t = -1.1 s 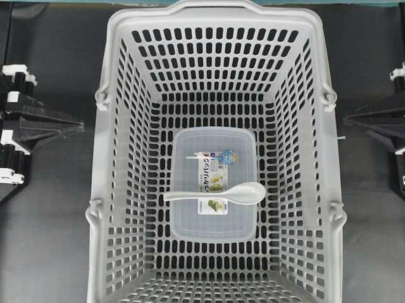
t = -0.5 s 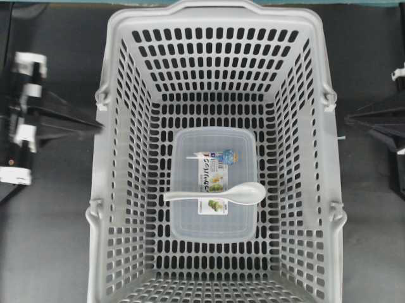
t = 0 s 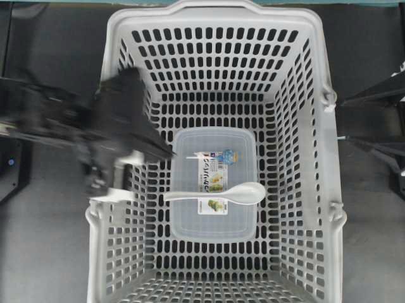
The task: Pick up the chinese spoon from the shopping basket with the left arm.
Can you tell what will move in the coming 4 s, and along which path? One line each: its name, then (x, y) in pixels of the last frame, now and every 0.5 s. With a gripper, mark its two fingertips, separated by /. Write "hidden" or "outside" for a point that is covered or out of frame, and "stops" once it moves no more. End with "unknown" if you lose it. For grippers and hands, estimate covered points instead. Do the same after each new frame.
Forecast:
white chinese spoon: (218, 194) (218, 194) (218, 194) (218, 194) (216, 187) (215, 177) stops
robot's left gripper: (176, 154)/(176, 159) (217, 154)/(212, 201) (217, 175)/(214, 217) (217, 183)/(215, 212) (223, 184)/(223, 195) (222, 169)/(221, 182) stops
robot's right gripper: (367, 141)/(362, 90) (366, 140)/(362, 86) (366, 135)/(363, 82) (366, 136)/(362, 82) (372, 134)/(368, 80) (380, 132)/(375, 77) stops

